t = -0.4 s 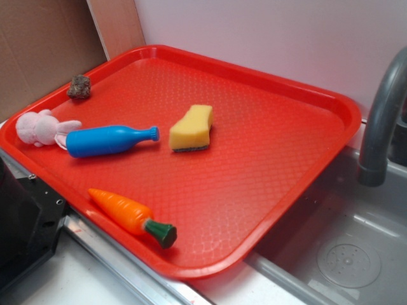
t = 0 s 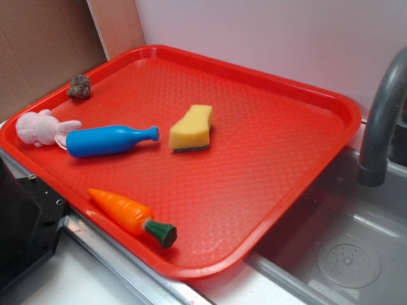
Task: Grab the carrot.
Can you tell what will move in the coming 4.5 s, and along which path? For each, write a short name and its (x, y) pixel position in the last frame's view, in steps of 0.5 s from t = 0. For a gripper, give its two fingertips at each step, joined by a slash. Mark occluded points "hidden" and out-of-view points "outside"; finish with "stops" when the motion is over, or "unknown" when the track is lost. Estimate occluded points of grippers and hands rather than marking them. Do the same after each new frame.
orange toy carrot: (132, 215) (132, 215) (132, 215) (132, 215) (132, 215) (138, 210) (141, 186) (140, 185) (136, 175) (96, 85)
black robot gripper: outside outside (112, 114)/(107, 65) (90, 156)/(102, 98) (100, 209)/(129, 153) (124, 236)/(160, 186) (134, 223)/(167, 175) (139, 222)/(156, 171) (142, 208)/(151, 171) (118, 114)/(116, 85)

